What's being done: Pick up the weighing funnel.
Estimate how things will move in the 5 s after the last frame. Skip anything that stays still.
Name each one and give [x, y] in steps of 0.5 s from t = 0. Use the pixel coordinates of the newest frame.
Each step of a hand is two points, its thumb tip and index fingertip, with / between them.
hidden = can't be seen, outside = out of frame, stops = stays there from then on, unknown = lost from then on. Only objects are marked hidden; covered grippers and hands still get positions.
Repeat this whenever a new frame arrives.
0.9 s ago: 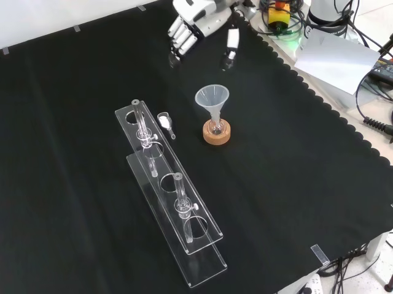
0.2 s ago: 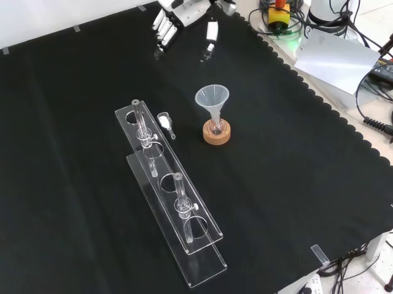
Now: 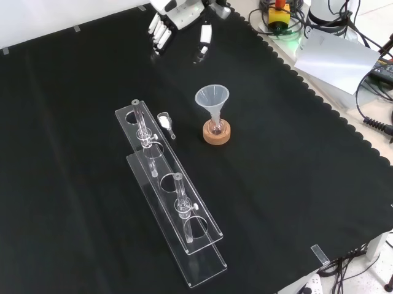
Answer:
white five-fingered robot hand: [196, 61]/[154, 60] [184, 64]/[145, 62] [180, 85]/[143, 86] [176, 100]/[144, 102] [180, 111]/[150, 113] [181, 116]/[151, 117] [180, 118]/[152, 119] [177, 119]/[150, 119] [179, 120]/[154, 121] [179, 120]/[158, 121] [179, 120]/[158, 121]

